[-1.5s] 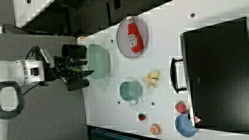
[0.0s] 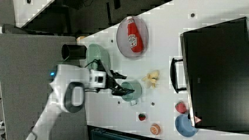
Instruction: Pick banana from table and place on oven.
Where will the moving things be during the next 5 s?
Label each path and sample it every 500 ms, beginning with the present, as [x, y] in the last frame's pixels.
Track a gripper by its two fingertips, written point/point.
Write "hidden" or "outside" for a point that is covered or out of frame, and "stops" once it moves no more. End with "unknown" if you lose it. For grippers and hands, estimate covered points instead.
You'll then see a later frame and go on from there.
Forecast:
peeled plush banana: [152, 79] [152, 79] [152, 79] [151, 79] [149, 79] [130, 81] [103, 83] [99, 82] [152, 86] [202, 90] [202, 90]
black robot gripper: [126, 77]/[134, 91] [137, 72]/[145, 85] [142, 76]/[151, 89] [144, 78]/[150, 86] [145, 79]/[149, 84] [126, 81]/[129, 86] [97, 84]/[101, 89] [92, 84]/[96, 90] [144, 89]/[150, 95] [194, 93]/[201, 100] [173, 83]/[184, 95]

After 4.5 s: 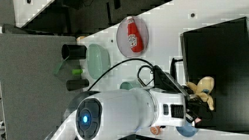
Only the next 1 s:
black robot gripper: [195, 93]/[201, 100] [174, 83]/[185, 95] [149, 73]/[167, 90]

